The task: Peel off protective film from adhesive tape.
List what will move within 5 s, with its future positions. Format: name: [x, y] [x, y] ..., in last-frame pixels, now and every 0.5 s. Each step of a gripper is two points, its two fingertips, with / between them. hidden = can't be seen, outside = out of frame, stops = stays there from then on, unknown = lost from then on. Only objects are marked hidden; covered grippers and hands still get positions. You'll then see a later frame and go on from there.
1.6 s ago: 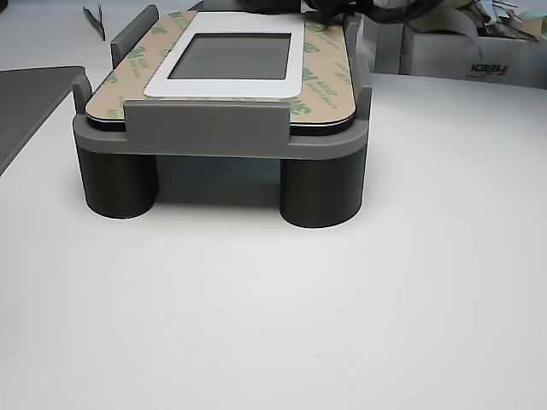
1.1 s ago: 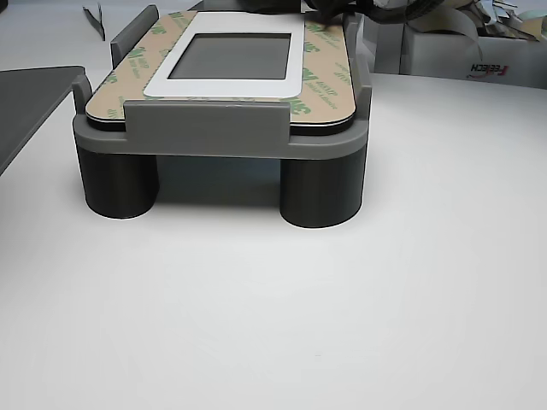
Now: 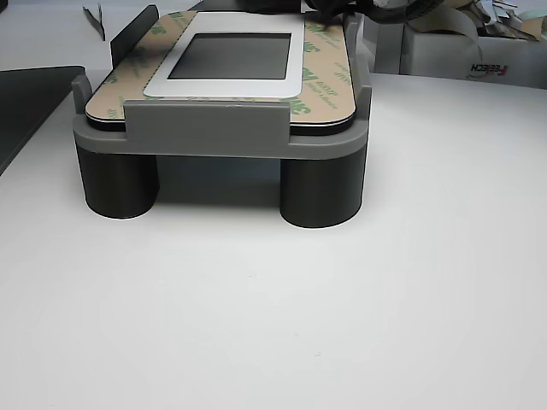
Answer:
left gripper: outside outside [207, 15]/[222, 14] [215, 17]/[231, 15] [214, 21]/[229, 19] [212, 26]/[228, 23] [210, 26]/[225, 23] [207, 25]/[223, 23] [206, 25]/[221, 22] [208, 22]/[223, 20] [213, 17]/[228, 15]

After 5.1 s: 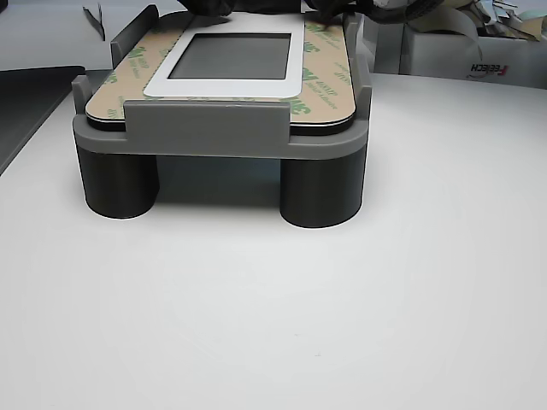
left gripper: [214, 16]/[229, 15] [209, 20]/[224, 18] [204, 24]/[220, 21] [202, 24]/[217, 21] [202, 24]/[218, 21] [206, 24]/[221, 21] [209, 23]/[224, 21] [209, 23]/[225, 20] [204, 23]/[220, 20] [199, 24]/[215, 20] [195, 24]/[210, 21]

